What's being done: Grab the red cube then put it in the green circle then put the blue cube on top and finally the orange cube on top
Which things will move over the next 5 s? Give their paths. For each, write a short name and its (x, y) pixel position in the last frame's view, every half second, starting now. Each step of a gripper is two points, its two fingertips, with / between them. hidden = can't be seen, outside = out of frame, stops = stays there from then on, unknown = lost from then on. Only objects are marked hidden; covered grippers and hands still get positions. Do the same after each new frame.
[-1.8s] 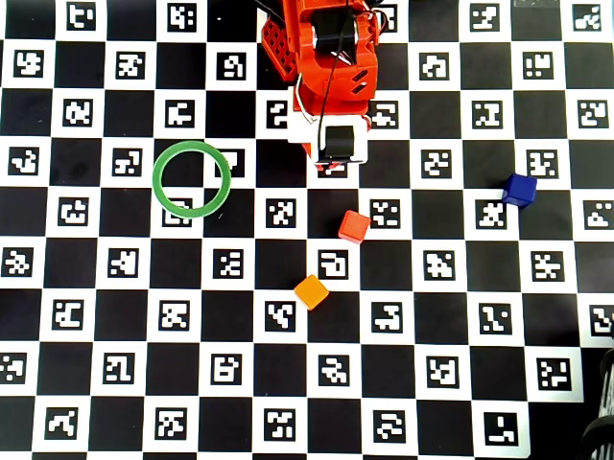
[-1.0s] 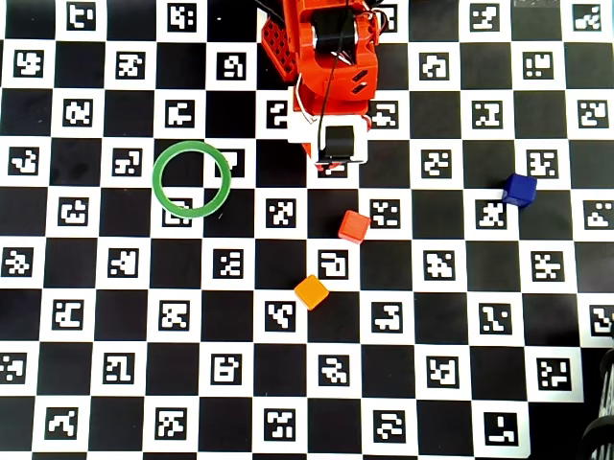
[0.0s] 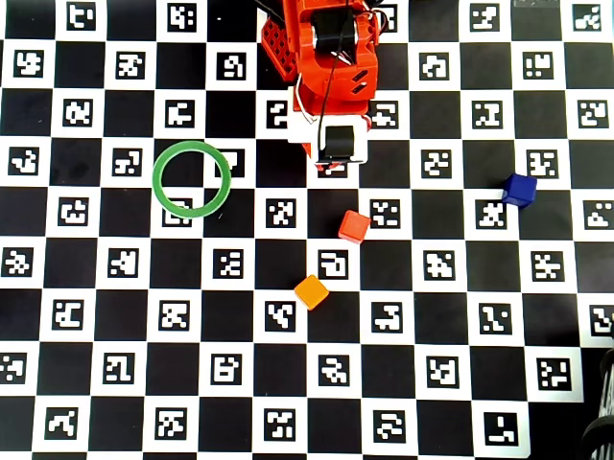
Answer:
red robot gripper: (333, 166)/(322, 167) (337, 187)/(332, 164) (340, 209)/(342, 162) (343, 233)/(350, 167) (340, 261)/(352, 196) (344, 262)/(355, 204) (346, 268)/(357, 210) (342, 267)/(357, 210) (334, 268)/(353, 212) (317, 252)/(329, 209) (300, 237)/(305, 206)

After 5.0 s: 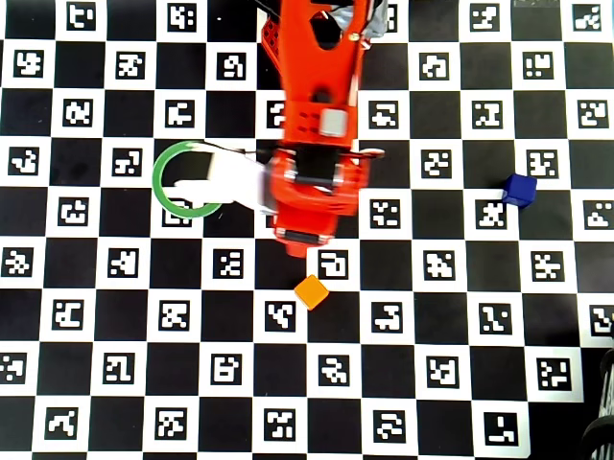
red robot gripper: (300, 237)/(305, 206) (248, 198)/(250, 167) (205, 170)/(205, 138) (196, 183)/(196, 152) (193, 190)/(194, 159) (192, 191)/(193, 160) (188, 199)/(192, 158) (182, 215)/(190, 157) (207, 234)/(221, 163) (280, 257)/(301, 179) (457, 246)/(458, 173)

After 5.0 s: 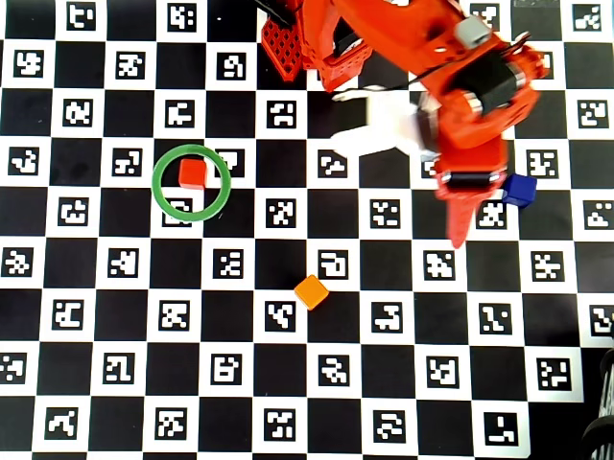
red robot gripper: (457, 246)/(458, 173) (520, 228)/(519, 162) (520, 226)/(519, 164) (520, 225)/(519, 167) (520, 228)/(520, 170) (519, 233)/(523, 174) (519, 239)/(525, 177) (519, 225)/(525, 175) (519, 211)/(525, 173) (477, 217)/(482, 186) (360, 237)/(361, 205)

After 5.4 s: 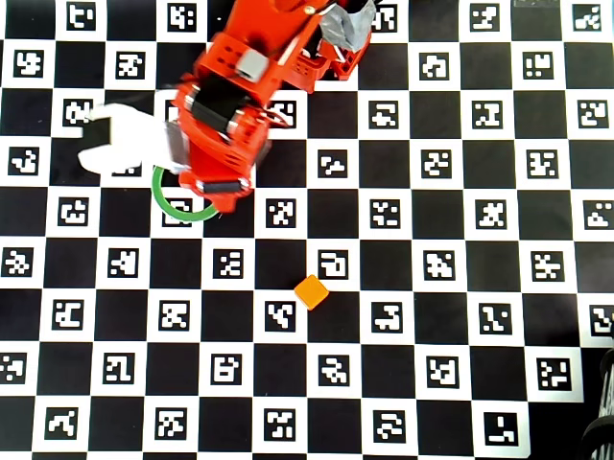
red robot gripper: (224, 198)/(224, 167) (210, 192)/(210, 160) (196, 185)/(196, 153) (190, 182)/(191, 151) (190, 184)/(192, 152) (195, 187)/(195, 156) (193, 186)/(193, 155) (197, 219)/(196, 156) (193, 242)/(198, 172) (276, 299)/(280, 232) (305, 326)/(306, 260)

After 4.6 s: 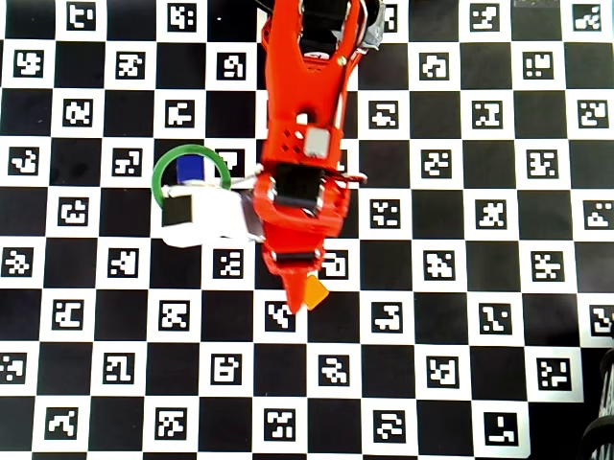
red robot gripper: (295, 311)/(297, 244) (307, 329)/(309, 264) (314, 336)/(315, 273) (315, 341)/(317, 279) (305, 341)/(318, 280) (294, 340)/(321, 281) (282, 339)/(323, 282) (277, 334)/(319, 279) (287, 319)/(319, 279) (296, 304)/(317, 276) (285, 289)/(296, 258)

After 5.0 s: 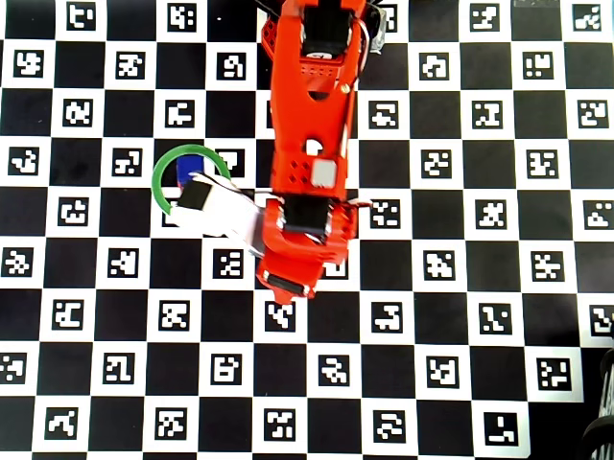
red robot gripper: (285, 289)/(296, 258) (202, 227)/(205, 194) (183, 190)/(185, 156) (183, 185)/(185, 152) (185, 182)/(186, 150) (187, 182)/(188, 149) (188, 203)/(189, 150) (169, 222)/(175, 154) (212, 269)/(231, 195) (322, 259)/(325, 212) (319, 234)/(313, 230)

